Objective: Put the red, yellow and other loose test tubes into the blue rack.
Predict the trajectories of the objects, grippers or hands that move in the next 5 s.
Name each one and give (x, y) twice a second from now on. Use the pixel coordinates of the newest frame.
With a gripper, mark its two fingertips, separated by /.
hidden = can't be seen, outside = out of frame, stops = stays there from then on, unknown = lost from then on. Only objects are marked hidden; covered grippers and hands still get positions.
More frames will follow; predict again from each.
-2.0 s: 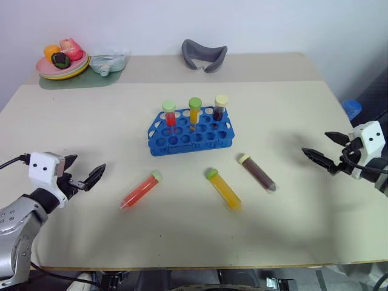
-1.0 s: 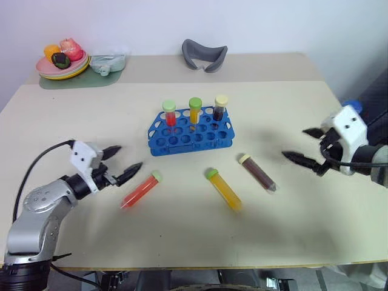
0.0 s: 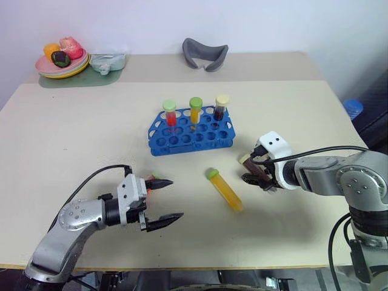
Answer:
dark brown test tube with cream cap: (258, 173) (258, 173) (258, 173) (238, 143) (221, 115) stops
left gripper: (173, 182)/(184, 213) (169, 193)/(179, 226) (170, 188)/(179, 220) (161, 172)/(173, 200) (149, 138)/(170, 157) (145, 137)/(167, 155) (139, 140)/(161, 156) (140, 142)/(161, 158) (141, 144)/(161, 161) (139, 147)/(160, 164) (139, 148)/(159, 165)
right gripper: (258, 158)/(241, 177) (258, 161)/(245, 176) (259, 167)/(250, 174) (244, 137)/(232, 144) (222, 105)/(213, 110) (225, 106)/(212, 109) (229, 107)/(212, 108) (233, 105)/(211, 107) (238, 102)/(210, 107) (233, 105)/(209, 110) (228, 105)/(211, 109)

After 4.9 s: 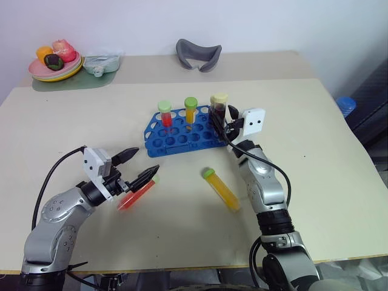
right gripper: (229, 105)/(211, 109) (227, 107)/(212, 109) (229, 103)/(212, 107) (228, 105)/(212, 109) (229, 105)/(214, 109) (230, 106)/(216, 111) (226, 107)/(214, 112) (226, 107)/(213, 112) (226, 108)/(213, 113) (227, 109)/(214, 113) (230, 113)/(216, 116)

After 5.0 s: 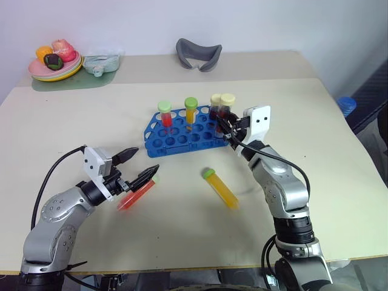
dark brown test tube with cream cap: (223, 116) (224, 119) (223, 127) (224, 127) (224, 127) (224, 126) (224, 126) (224, 126) (224, 126) (224, 126) hidden
yellow test tube with green cap: (221, 189) (221, 189) (221, 189) (221, 189) (225, 186) (229, 183) (233, 177) (234, 175) (234, 172) (209, 134) (195, 115)
left gripper: (139, 148)/(159, 164) (139, 147)/(159, 164) (138, 146)/(158, 163) (132, 139)/(152, 158) (140, 146)/(158, 167) (148, 153)/(164, 176) (153, 156)/(169, 181) (156, 155)/(171, 179) (156, 155)/(172, 179) (132, 142)/(153, 159) (129, 141)/(150, 157)
right gripper: (230, 113)/(216, 116) (232, 114)/(216, 119) (238, 117)/(213, 131) (240, 150)/(225, 173) (238, 156)/(225, 179) (236, 161)/(224, 184) (236, 167)/(229, 183) (237, 168)/(229, 179) (237, 166)/(230, 176) (214, 128)/(201, 136) (201, 109)/(187, 114)

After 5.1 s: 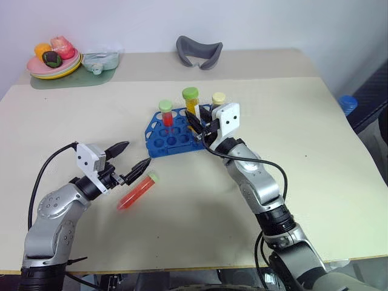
yellow test tube with green cap: (193, 113) (194, 119) (195, 122) (197, 129) (198, 131) (197, 131) (199, 131) (200, 131) stops
red test tube with pale green cap: (138, 190) (138, 190) (138, 190) (138, 190) (138, 190) (136, 191) (138, 191) (140, 190) (139, 177) (136, 155) (156, 118)
left gripper: (129, 142)/(151, 158) (133, 142)/(154, 159) (135, 142)/(156, 159) (134, 140)/(155, 157) (130, 142)/(152, 159) (128, 155)/(151, 173) (127, 168)/(150, 186) (126, 182)/(149, 198) (131, 174)/(145, 182) (132, 151)/(144, 158) (150, 115)/(164, 122)
right gripper: (199, 106)/(185, 110) (199, 111)/(185, 115) (202, 107)/(185, 114) (208, 92)/(183, 111) (218, 120)/(201, 148) (226, 149)/(218, 181) (221, 157)/(214, 190) (215, 165)/(210, 199) (213, 167)/(208, 202) (212, 167)/(207, 201) (216, 162)/(208, 193)

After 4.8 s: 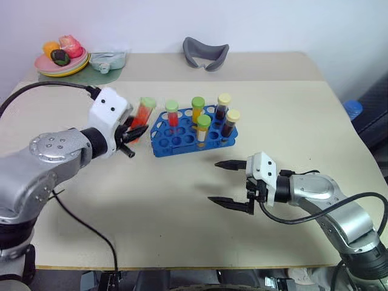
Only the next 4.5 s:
red test tube with pale green cap: (140, 121) (179, 115) (178, 123) (180, 126) (180, 125) (178, 125) (178, 126) (177, 130) (174, 133) (174, 133)
left gripper: (134, 117)/(149, 126) (174, 111)/(188, 118) (173, 119)/(188, 125) (176, 123)/(189, 128) (175, 122)/(189, 127) (172, 122)/(187, 126) (172, 123)/(186, 127) (171, 125)/(186, 130) (150, 119)/(174, 133) (102, 141)/(129, 155)
right gripper: (214, 164)/(207, 198) (219, 158)/(209, 187) (223, 158)/(212, 186) (224, 158)/(213, 186) (224, 158)/(213, 186) (224, 157)/(213, 186) (224, 156)/(213, 186) (224, 156)/(213, 186) (231, 153)/(219, 181) (280, 145)/(263, 167)

